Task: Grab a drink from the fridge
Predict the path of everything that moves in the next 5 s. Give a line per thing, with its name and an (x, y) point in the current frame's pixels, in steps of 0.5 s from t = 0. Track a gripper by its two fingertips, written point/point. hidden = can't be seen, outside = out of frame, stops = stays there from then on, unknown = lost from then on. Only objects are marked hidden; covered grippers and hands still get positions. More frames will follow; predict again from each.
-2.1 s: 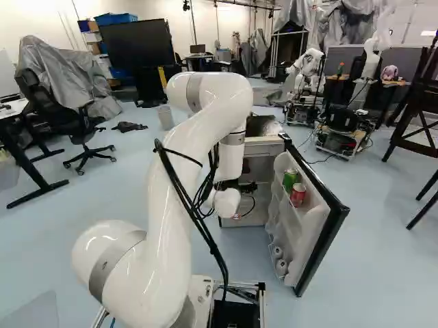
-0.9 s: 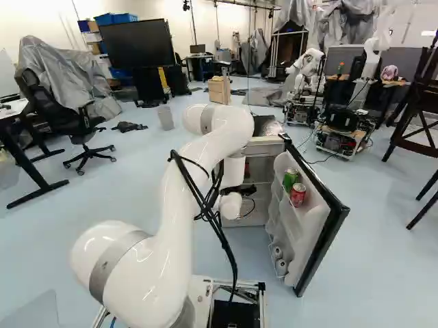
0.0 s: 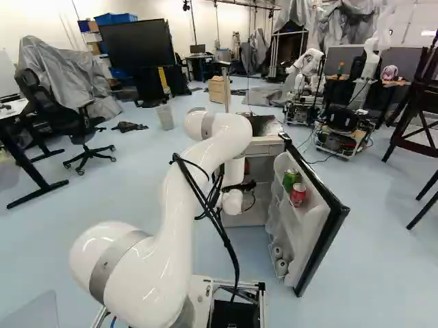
black two-finger gripper: (230, 184)/(253, 184) (231, 182)/(253, 182) (231, 181)/(253, 180) (232, 179)/(253, 178) (232, 177)/(254, 176) (232, 175)/(254, 175) (233, 173)/(255, 173) (233, 172)/(255, 172) stops

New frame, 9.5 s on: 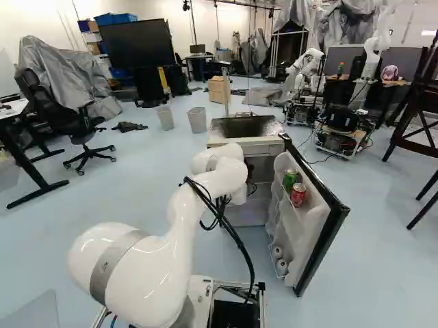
black two-finger gripper: (240, 167)/(249, 167) (239, 167)/(249, 167) (239, 167)/(249, 167) (239, 167)/(249, 167) (238, 168)/(249, 168) (238, 169)/(250, 170) (237, 170)/(249, 171) (236, 171)/(249, 172) (235, 172)/(248, 173) (233, 171)/(245, 172) (230, 167)/(244, 169)

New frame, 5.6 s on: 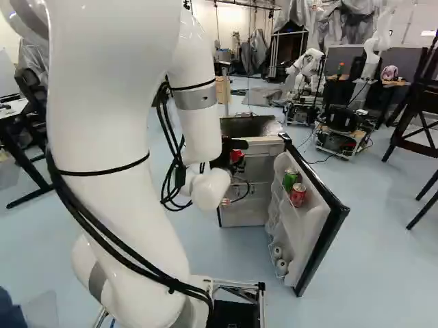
red soda can: (236, 158) (235, 152) (235, 147) (235, 140) (236, 136) (237, 137) (237, 134) (237, 129) (238, 127) (238, 124) (238, 122)
black two-finger gripper: (229, 161)/(244, 162) (229, 155)/(243, 156) (228, 149)/(243, 150) (228, 142)/(243, 144) (229, 138)/(244, 139) (230, 138)/(244, 140) (230, 135)/(244, 136) (230, 131)/(244, 132) (231, 128)/(245, 129) (232, 125)/(245, 126) (232, 123)/(245, 124)

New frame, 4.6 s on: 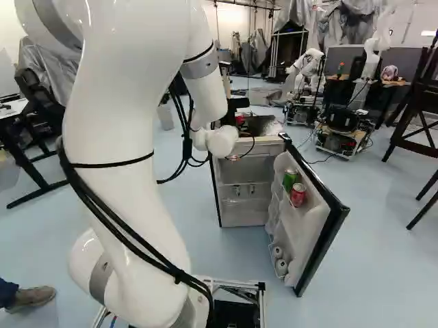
black two-finger gripper: (232, 124)/(245, 126) (232, 123)/(245, 124) (232, 122)/(245, 124) (232, 124)/(245, 125) (230, 125)/(247, 127) (226, 125)/(252, 126) (229, 127)/(259, 129) (238, 129)/(268, 134) (251, 131)/(281, 136) (267, 131)/(296, 138) (284, 132)/(311, 139)

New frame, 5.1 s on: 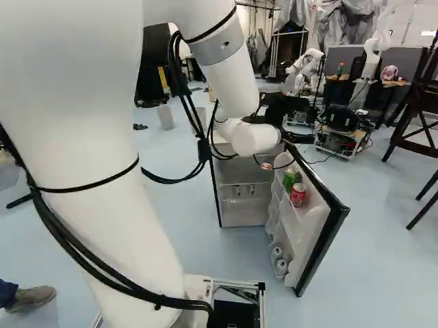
black mini fridge door with white shelves: (306, 212) (306, 212) (306, 212) (306, 212) (306, 212) (306, 212) (306, 212) (306, 212) (301, 213) (285, 214) (265, 207)
black two-finger gripper: (287, 132)/(314, 139) (303, 136)/(328, 147) (318, 139)/(341, 154) (330, 143)/(352, 162) (334, 148)/(355, 170) (335, 154)/(357, 178) (331, 160)/(355, 187) (319, 167)/(344, 197) (312, 168)/(335, 201) (305, 169)/(325, 204) (301, 169)/(322, 206)

